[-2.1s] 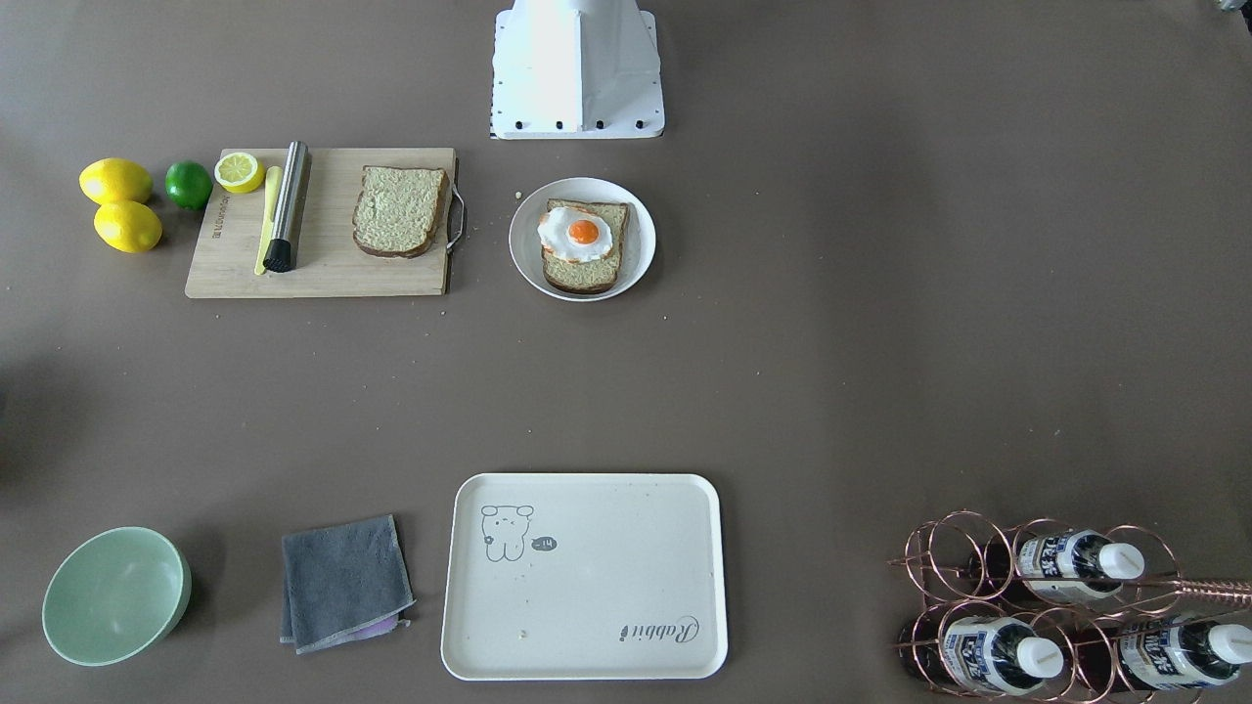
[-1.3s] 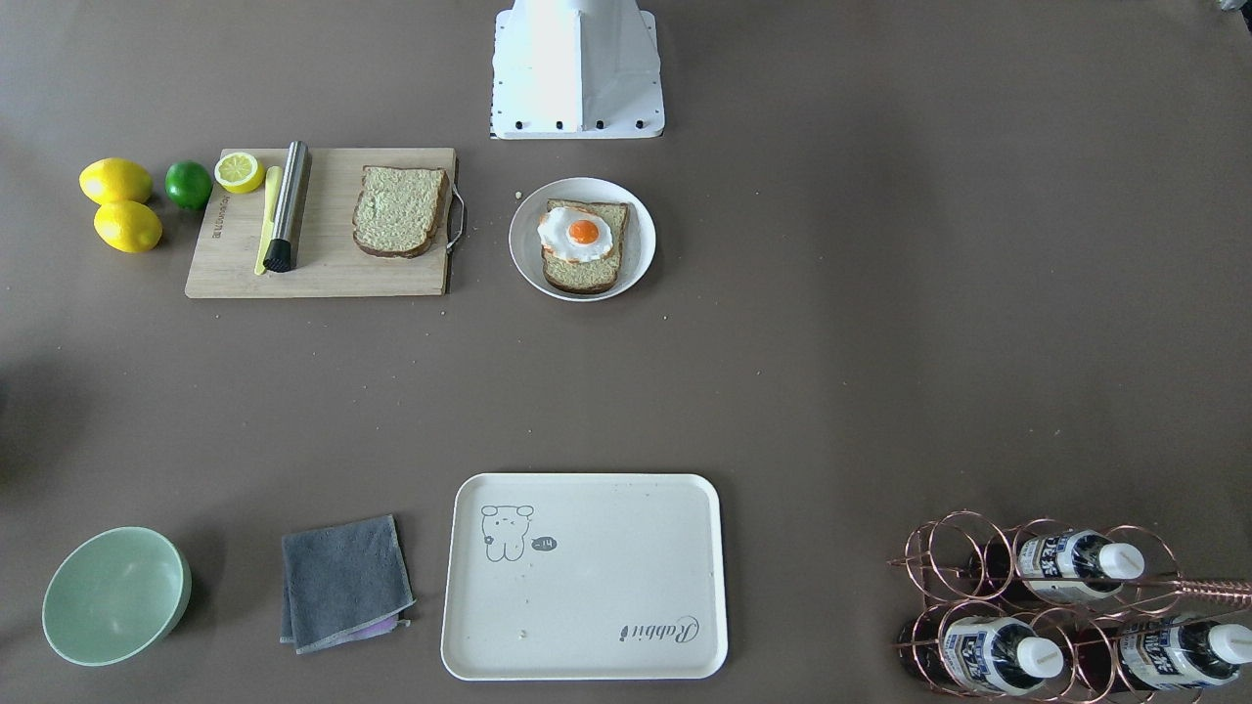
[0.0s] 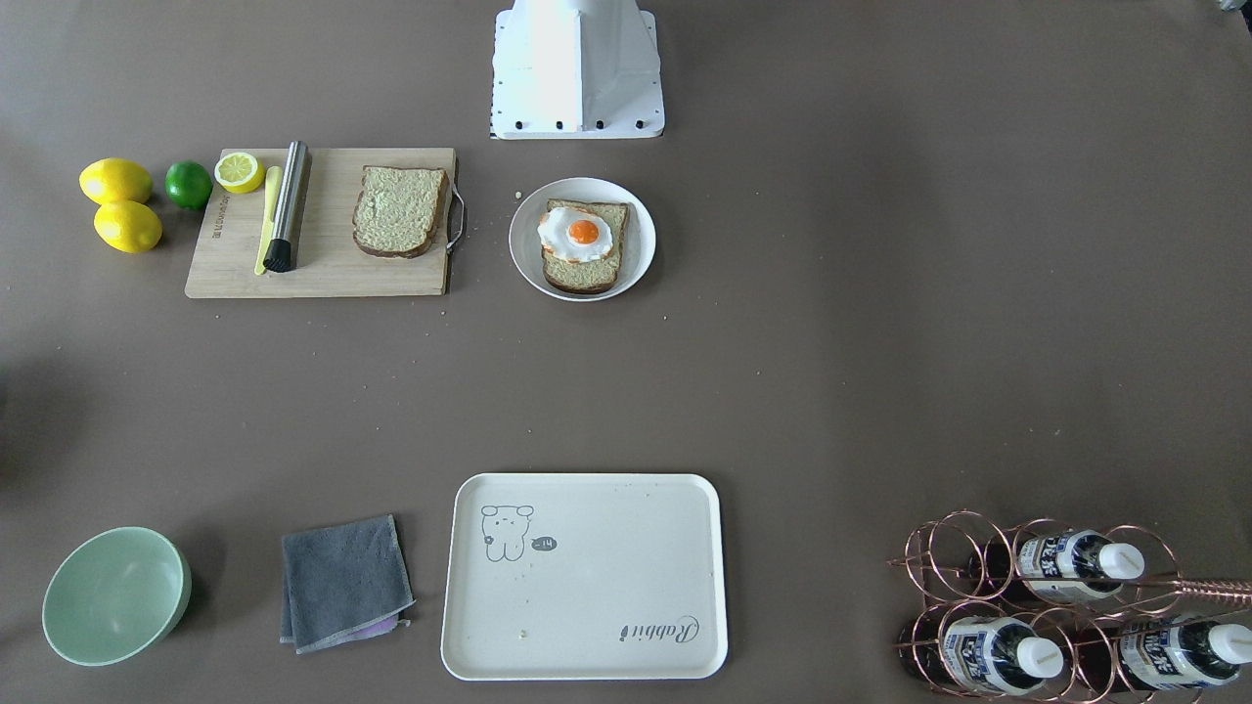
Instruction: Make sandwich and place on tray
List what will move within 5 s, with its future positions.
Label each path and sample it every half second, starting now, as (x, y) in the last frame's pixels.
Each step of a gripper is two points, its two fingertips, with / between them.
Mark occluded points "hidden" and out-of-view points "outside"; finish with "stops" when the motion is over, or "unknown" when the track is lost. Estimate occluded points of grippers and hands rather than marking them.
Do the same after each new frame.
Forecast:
robot's right gripper: outside outside outside outside outside outside (125, 259)/(57, 271) (279, 223)/(221, 233) (358, 203)/(304, 211) (383, 202)/(333, 208) (387, 204)/(342, 209)

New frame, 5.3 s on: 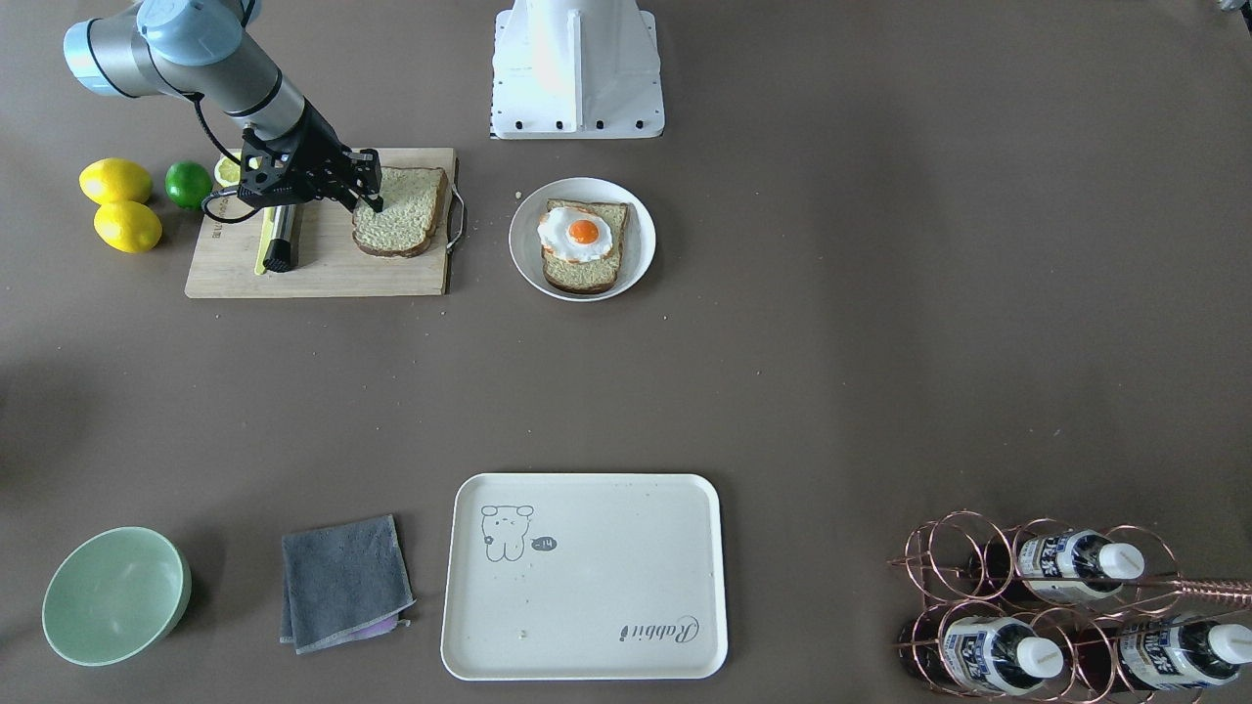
plain bread slice: (399, 209) (446, 206) (493, 203) (534, 206) (564, 220) (587, 231) stops
robot's left gripper: outside outside outside outside outside outside outside outside/(1235, 209) (1152, 218)/(1086, 208) (975, 226)/(911, 214) (809, 230)/(747, 218)
robot's right gripper: (380, 208)/(357, 210) (383, 204)/(377, 205) (442, 193)/(436, 194) (517, 204)/(513, 206) (559, 223)/(556, 224) (555, 228)/(551, 229) (561, 225)/(548, 229) (572, 214)/(520, 228) (501, 236)/(444, 247) (385, 264)/(328, 276) (185, 266)/(124, 285)

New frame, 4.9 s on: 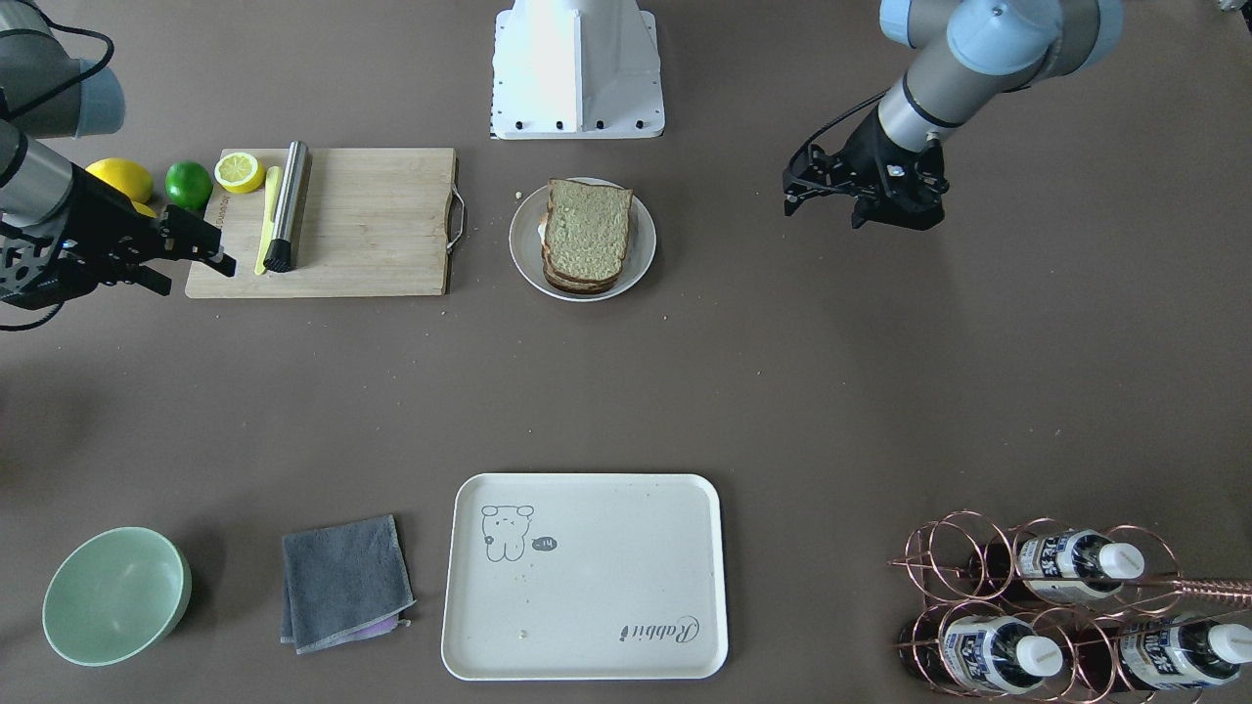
plain bread slice: (587, 231) (587, 231) (587, 231) (587, 231) (587, 231) (588, 259) (589, 292) (591, 325) (588, 419) (585, 523) (585, 556)
white round plate: (581, 239) (581, 239) (581, 239) (581, 239) (581, 239) (583, 267) (586, 301) (588, 334) (588, 427) (587, 527) (587, 559)
bread slice with egg topping: (583, 246) (583, 246) (583, 246) (583, 246) (583, 246) (585, 274) (587, 307) (589, 340) (587, 432) (585, 531) (585, 562)
fried egg: (575, 233) (575, 233) (575, 233) (575, 233) (575, 233) (576, 260) (578, 292) (579, 325) (577, 416) (574, 516) (573, 546)
robot's left gripper: (843, 228)/(780, 216) (728, 237)/(672, 226) (691, 245)/(648, 235) (661, 241)/(640, 236) (652, 239)/(633, 234) (645, 238)/(641, 237) (644, 247)/(643, 247) (661, 315)/(659, 314) (672, 431)/(670, 431) (661, 503)/(659, 503) (654, 528)/(652, 529)
robot's right gripper: (229, 270)/(169, 287) (58, 246)/outside outside outside outside outside outside outside outside outside outside

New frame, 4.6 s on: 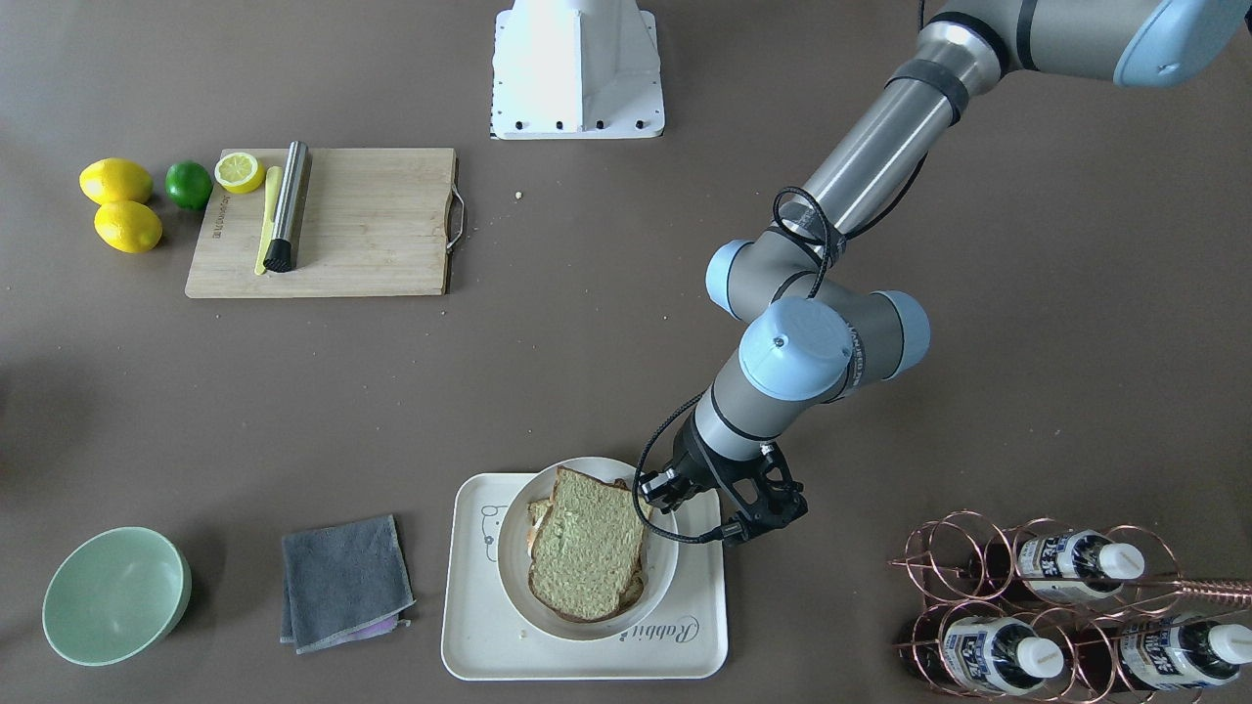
plain bread slice: (585, 544) (585, 559) (585, 572) stops
white round plate: (587, 548) (587, 562) (587, 573) stops
robot's left gripper: (659, 510)/(657, 511) (654, 531)/(653, 532) (658, 535)/(652, 537) (709, 527)/(659, 544) (869, 442)/(804, 457) (1075, 340)/(998, 334) outside/(1181, 252) outside outside stops

